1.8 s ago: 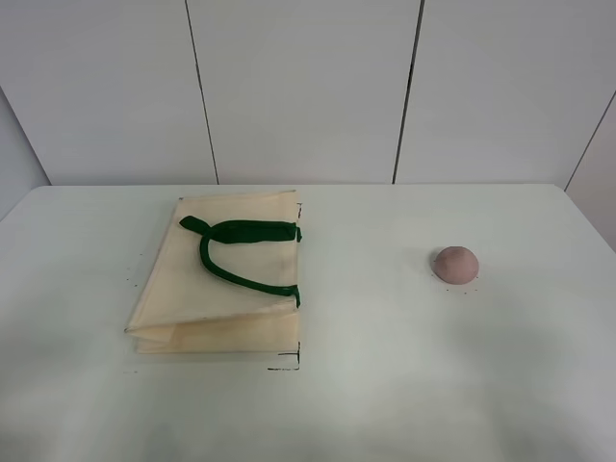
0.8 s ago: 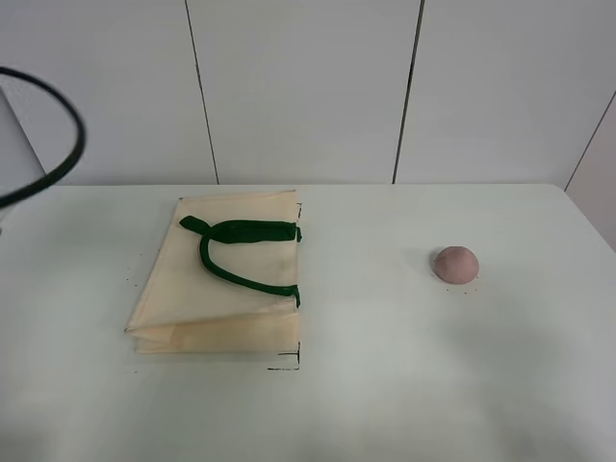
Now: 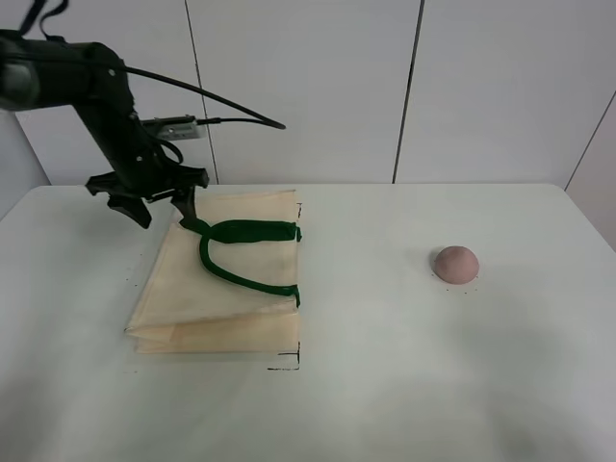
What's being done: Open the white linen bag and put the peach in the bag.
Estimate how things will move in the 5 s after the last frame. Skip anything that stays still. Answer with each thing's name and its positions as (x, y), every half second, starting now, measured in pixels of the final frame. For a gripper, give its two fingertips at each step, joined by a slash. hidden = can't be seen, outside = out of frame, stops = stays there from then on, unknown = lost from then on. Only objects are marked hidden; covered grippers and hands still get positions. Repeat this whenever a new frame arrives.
white linen bag with green handles: (225, 274) (225, 274) (225, 274) (225, 274) (221, 272) (213, 256) (213, 247) (214, 246) (214, 246) (214, 246) (217, 243)
pink peach: (456, 265) (456, 265) (456, 265) (456, 265) (456, 265) (456, 265) (456, 265) (456, 265) (456, 265) (457, 263) (410, 216)
left gripper: (146, 228)/(192, 219) (187, 244)/(227, 233) (197, 253)/(222, 247) (207, 263)/(217, 261) (196, 198)/(204, 197) (177, 106)/(185, 105) (170, 74)/(178, 75) (169, 72)/(177, 73) (169, 72)/(177, 73) (169, 72)/(177, 73) (165, 65)/(173, 66)
right gripper: outside outside outside outside outside outside outside (459, 248)/(521, 243) (447, 263)/(505, 258) (440, 266)/(474, 268) (397, 211)/(410, 221)

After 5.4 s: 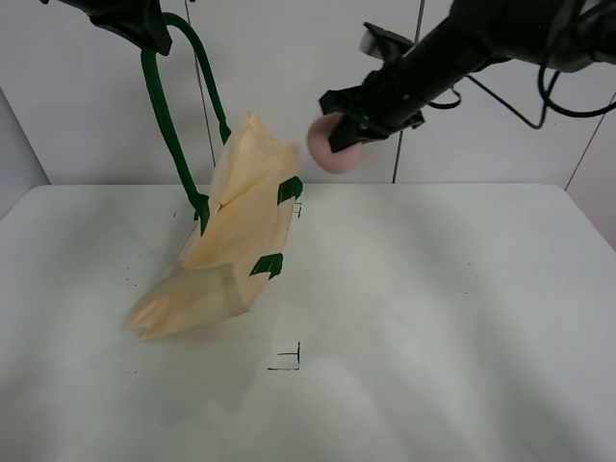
white linen bag with green handles: (223, 237) (223, 237) (226, 237) (228, 238) (228, 238) (228, 238) (228, 238) (228, 238) (232, 246) (237, 263) (237, 273)
pink peach: (335, 143) (261, 194) (233, 234) (218, 250) (216, 251) (216, 251) (216, 251) (216, 251) (216, 251) hidden hidden
left gripper: (158, 53)/(167, 55) (157, 53)/(166, 55) (157, 53)/(166, 55) (157, 53)/(166, 55) (157, 53)/(166, 55) (157, 53)/(166, 55) (157, 53)/(166, 55) (157, 53)/(166, 55) (167, 70)/(176, 72) (199, 139)/(207, 140) (211, 208)/(228, 208)
right gripper: (324, 137)/(334, 151) (248, 185)/(258, 200) (236, 217)/(270, 221) (312, 223)/(366, 216) (416, 220)/(476, 216) (470, 213)/(536, 215) (533, 289)/(596, 291) outside outside outside outside

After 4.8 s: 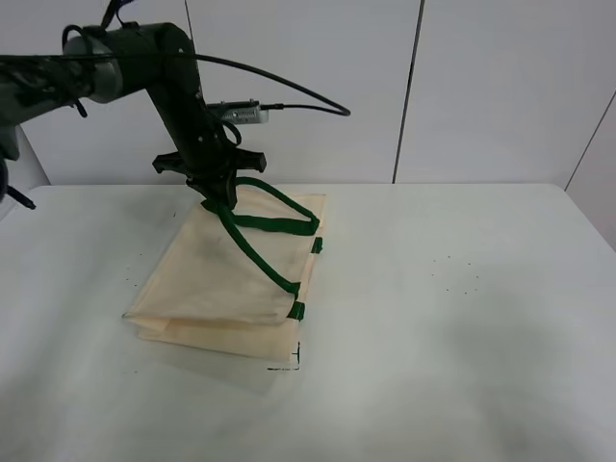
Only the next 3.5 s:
left gripper: (224, 209)/(232, 209) (191, 208)/(222, 206) (146, 205)/(191, 203) (90, 199)/(137, 198) outside outside outside outside

